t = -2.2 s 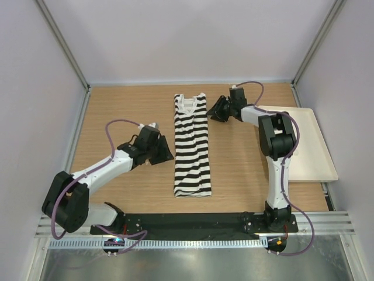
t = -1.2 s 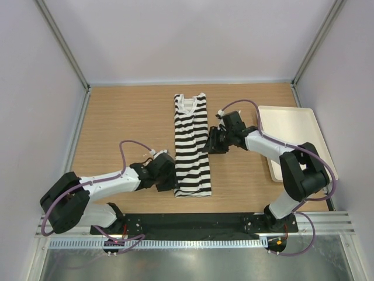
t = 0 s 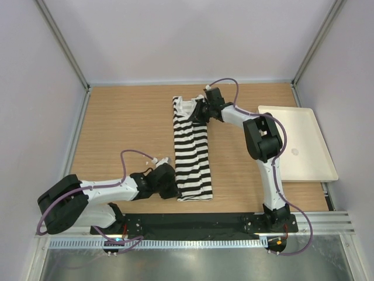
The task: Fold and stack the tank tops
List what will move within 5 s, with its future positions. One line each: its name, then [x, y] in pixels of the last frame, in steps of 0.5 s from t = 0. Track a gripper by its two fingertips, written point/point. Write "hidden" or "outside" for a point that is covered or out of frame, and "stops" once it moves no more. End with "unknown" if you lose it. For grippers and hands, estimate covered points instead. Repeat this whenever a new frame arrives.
robot's left gripper: [181, 195]/[181, 195] [179, 195]/[180, 195] [172, 196]/[180, 194] [169, 182]/[177, 179] [172, 175]/[179, 173] [175, 175]/[178, 174] [176, 174]/[179, 173] [176, 174]/[178, 174] [174, 174]/[177, 173] [173, 194]/[180, 193] [175, 203]/[178, 202]
robot's right gripper: [189, 120]/[191, 121] [190, 117]/[191, 118] [190, 116]/[196, 119] [195, 138]/[201, 140] [201, 180]/[207, 180] [199, 183]/[204, 183] [200, 189]/[201, 189] [197, 190]/[197, 190] [202, 197]/[208, 198] [207, 197]/[215, 197] [209, 203]/[211, 203]

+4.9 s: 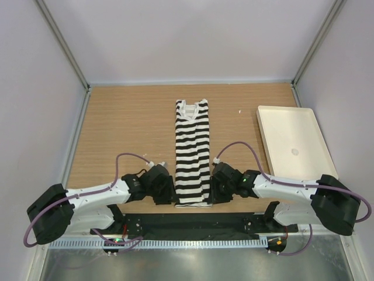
black and white striped tank top: [193, 155] [193, 155] [193, 146] [192, 137] [192, 133] [193, 132] [194, 128] stops
robot's left gripper: [172, 202]/[179, 201] [179, 200]/[180, 200] [183, 172]/[184, 172] [181, 150]/[181, 150] [178, 140]/[178, 140] [180, 134]/[180, 134] [182, 128]/[184, 127] [173, 126]/[184, 121] [183, 130]/[194, 125] [195, 130]/[203, 125] [197, 130]/[205, 124]
robot's right gripper: [208, 203]/[213, 202] [209, 199]/[209, 199] [207, 172]/[207, 172] [208, 148]/[208, 148] [207, 137]/[207, 137] [209, 132]/[209, 132] [208, 127]/[211, 127] [207, 124]/[217, 125] [203, 145]/[216, 148] [198, 142]/[208, 145] [202, 150]/[205, 151]

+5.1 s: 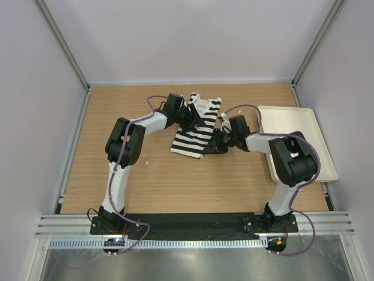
black and white striped tank top: [196, 126] [194, 127] [192, 128] [192, 128] [192, 128] [193, 127] [192, 131] [185, 141] [185, 142] [187, 146] [192, 157]
robot's left gripper: [197, 130]/[205, 124] [192, 131]/[201, 126] [185, 124]/[195, 118] [161, 145]/[170, 138] [161, 156]/[168, 150] [165, 155]/[171, 151] [176, 159]/[176, 159] [176, 173]/[176, 173] [175, 175]/[176, 175] [176, 179]/[176, 179] [180, 187]/[180, 186]
robot's right gripper: [203, 151]/[205, 152] [205, 152]/[209, 154] [196, 156]/[207, 158] [191, 154]/[198, 159] [196, 155]/[196, 156] [197, 155]/[198, 156] [200, 159]/[201, 159] [201, 166]/[211, 167] [201, 169]/[207, 170] [204, 174]/[204, 174] [211, 179]/[212, 179]

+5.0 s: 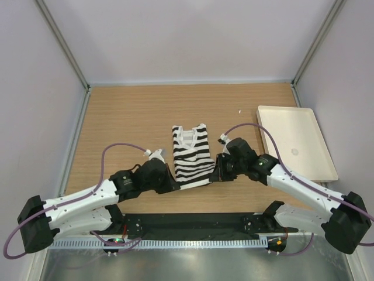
black and white striped tank top: [192, 157] [192, 159] [192, 170] [195, 173] [195, 173] [194, 173] [192, 171] stops
robot's left gripper: [179, 187]/[179, 187] [181, 184]/[181, 184] [179, 200]/[187, 199] [172, 189]/[183, 187] [175, 180]/[183, 179] [181, 177]/[181, 177] [181, 172]/[181, 172] [173, 174]/[173, 174] [168, 175]/[173, 174] [160, 171]/[170, 168] [177, 161]/[184, 160]
robot's right gripper: [210, 179]/[211, 179] [212, 175]/[212, 175] [205, 180]/[214, 179] [215, 182]/[226, 181] [210, 178]/[220, 178] [214, 175]/[215, 175] [211, 170]/[211, 170] [209, 167]/[209, 167] [206, 168]/[212, 167] [208, 173]/[217, 171] [199, 192]/[206, 186]

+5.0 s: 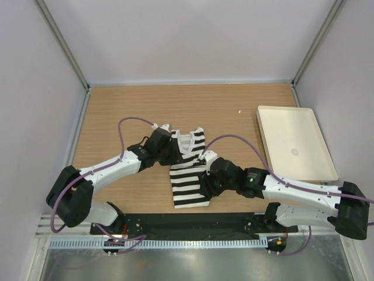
black and white striped tank top: [190, 170] [191, 167] [186, 160] [186, 160] [186, 160] [188, 156] [188, 157] [188, 159] [187, 160] [187, 158] [187, 156]
robot's left gripper: [176, 161]/[183, 160] [189, 166]/[193, 166] [181, 155]/[184, 154] [182, 155]/[184, 154] [182, 155]/[185, 154] [184, 158]/[186, 158] [185, 165]/[187, 165] [187, 172]/[190, 172] [187, 158]/[192, 158] [168, 151]/[172, 149] [151, 152]/[155, 147]
robot's right gripper: [200, 192]/[207, 186] [195, 189]/[201, 183] [187, 195]/[191, 185] [188, 198]/[189, 186] [187, 190]/[187, 189] [183, 185]/[183, 185] [184, 169]/[184, 168] [187, 163]/[187, 163] [187, 169]/[187, 169] [185, 164]/[185, 164] [185, 151]/[185, 151]

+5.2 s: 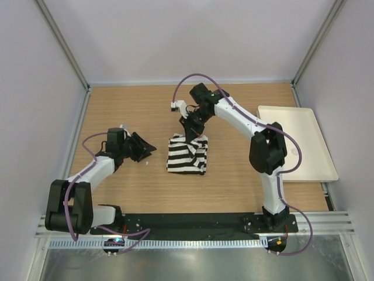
robot's left gripper: [151, 153]/[155, 148] [155, 155]/[159, 150] [158, 145]/[163, 141] [169, 132]/[176, 127] [173, 131]/[180, 126] [178, 139]/[186, 136] [188, 155]/[195, 153] [193, 160]/[199, 158] stops
robot's right gripper: [187, 141]/[187, 141] [190, 138]/[191, 136] [190, 132]/[201, 125] [196, 135]/[209, 135] [197, 132]/[209, 141] [197, 132]/[205, 143] [194, 133]/[201, 145] [193, 134]/[200, 146] [210, 122]/[213, 135] [215, 131]/[219, 137] [218, 142]/[221, 143]

